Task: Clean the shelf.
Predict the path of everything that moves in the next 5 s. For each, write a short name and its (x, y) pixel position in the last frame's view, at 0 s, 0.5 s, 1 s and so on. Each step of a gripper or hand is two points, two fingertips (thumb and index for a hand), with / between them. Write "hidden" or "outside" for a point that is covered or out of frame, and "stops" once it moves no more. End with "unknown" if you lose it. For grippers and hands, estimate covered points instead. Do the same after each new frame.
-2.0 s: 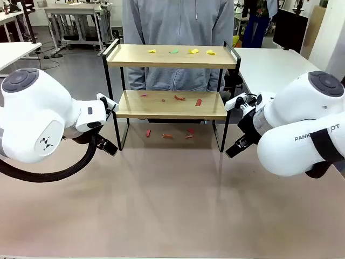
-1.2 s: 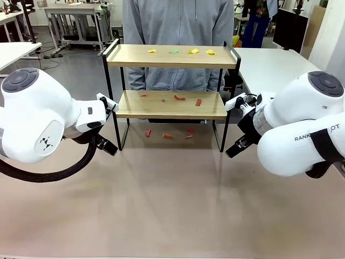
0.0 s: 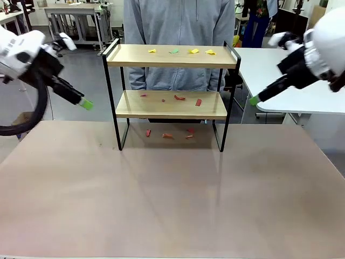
teal microfiber duster: hidden hidden hidden (208, 112) (208, 112) (208, 112) (208, 112) (208, 112) (208, 112) (208, 112) (216, 94)
left gripper: (92, 107)/(88, 103) (85, 109)/(84, 103) (79, 112)/(80, 103) (74, 112)/(76, 102) (74, 105)/(75, 96) (74, 98)/(75, 90) (74, 101)/(76, 91) (68, 101)/(72, 90) (62, 97)/(67, 86) stops
right gripper: (251, 103)/(254, 98) (264, 106)/(265, 99) (277, 110)/(276, 99) (288, 111)/(285, 99) (290, 106)/(287, 95) (292, 102)/(288, 92) (292, 101)/(288, 91) (293, 98)/(289, 88) (295, 94)/(290, 84) stops

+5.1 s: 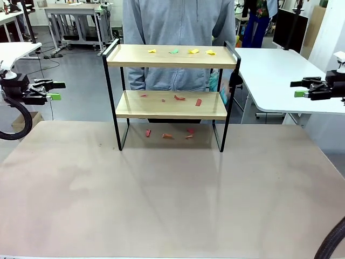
teal microfiber duster: (217, 90) (247, 64) (255, 64) (251, 66) stops
right gripper: (295, 94)/(291, 84) (295, 94)/(291, 84) (295, 94)/(291, 84) (295, 94)/(291, 84) (295, 89)/(293, 79) (298, 62)/(304, 54) (296, 53)/(306, 47) (298, 52)/(307, 47) (293, 49)/(307, 47) (278, 52)/(297, 53) (270, 67)/(292, 66)
human hand: (222, 91)/(225, 101) (254, 55)/(255, 69) (265, 59)/(262, 75) (261, 63)/(258, 79) (260, 62)/(256, 78) (255, 62)/(252, 78) (255, 62)/(251, 79) (256, 63)/(252, 79) stops

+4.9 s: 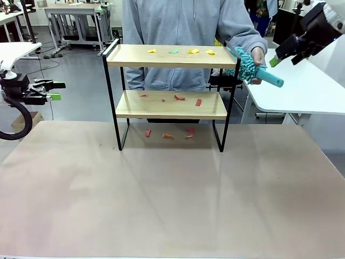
teal microfiber duster: (250, 66) (250, 66) (250, 66) (250, 67) (250, 67) (251, 68) (251, 68) (261, 68) (287, 68) (305, 95) (300, 128)
right gripper: (271, 64)/(293, 64) (264, 79)/(286, 76) (263, 83)/(279, 81) (266, 82)/(278, 80) (268, 82)/(277, 78) (271, 81)/(275, 77) (270, 82)/(275, 78) (283, 81)/(289, 77) (317, 77)/(322, 73) outside outside
human hand: (257, 65)/(253, 80) (257, 65)/(252, 81) (256, 65)/(251, 81) (243, 77)/(241, 91) (231, 89)/(231, 101) (218, 101)/(221, 112) outside outside outside outside outside

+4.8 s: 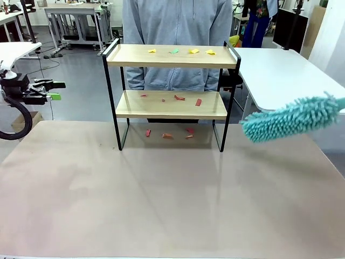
teal microfiber duster: (310, 114) (285, 149) (272, 166) (270, 167) (270, 167) (270, 167) (270, 167) (241, 159) (205, 149) (185, 144) (179, 145)
right gripper: outside (344, 140)/(344, 134) (340, 143)/(341, 136) (338, 144)/(339, 137) (338, 144)/(339, 137) (338, 144)/(339, 137) (338, 144)/(339, 137) (304, 144)/(305, 137) (262, 144)/(264, 139) (236, 146)/(238, 141) (228, 148)/(230, 144)
human hand: outside outside outside outside (172, 112)/(176, 121) (173, 122)/(176, 127) (173, 125)/(176, 128) outside outside outside outside

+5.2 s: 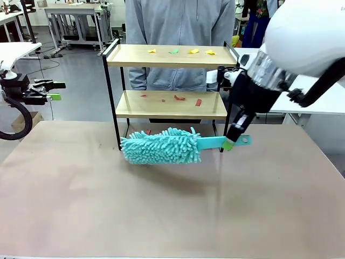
teal microfiber duster: (178, 146) (164, 143) (156, 141) (153, 141) (154, 142) (155, 139) (157, 137) (151, 136) (148, 136) (143, 136) (140, 140)
right gripper: (226, 149)/(229, 145) (200, 154)/(203, 150) (185, 158)/(188, 155) (180, 159)/(185, 156) (178, 161)/(183, 157) (170, 159)/(175, 157) (159, 156)/(164, 154) (144, 155)/(149, 155) (140, 155)/(146, 155) (134, 155)/(140, 154) (131, 161)/(136, 160)

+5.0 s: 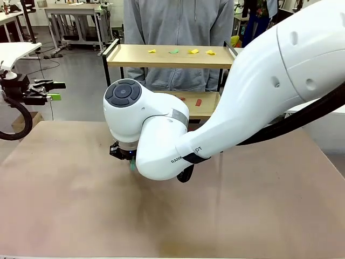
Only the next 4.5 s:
teal microfiber duster: (140, 140) (140, 140) (144, 140) (158, 140) (175, 140) (194, 140) (207, 140) (210, 138) (209, 137) (208, 136)
right gripper: (131, 161)/(136, 160) (131, 161)/(137, 160) (135, 161)/(141, 160) (153, 161)/(158, 160) (173, 161)/(178, 160) (194, 162)/(200, 161) (211, 161)/(216, 160) (215, 159)/(220, 158) (212, 157)/(218, 155) (211, 155)/(217, 154)

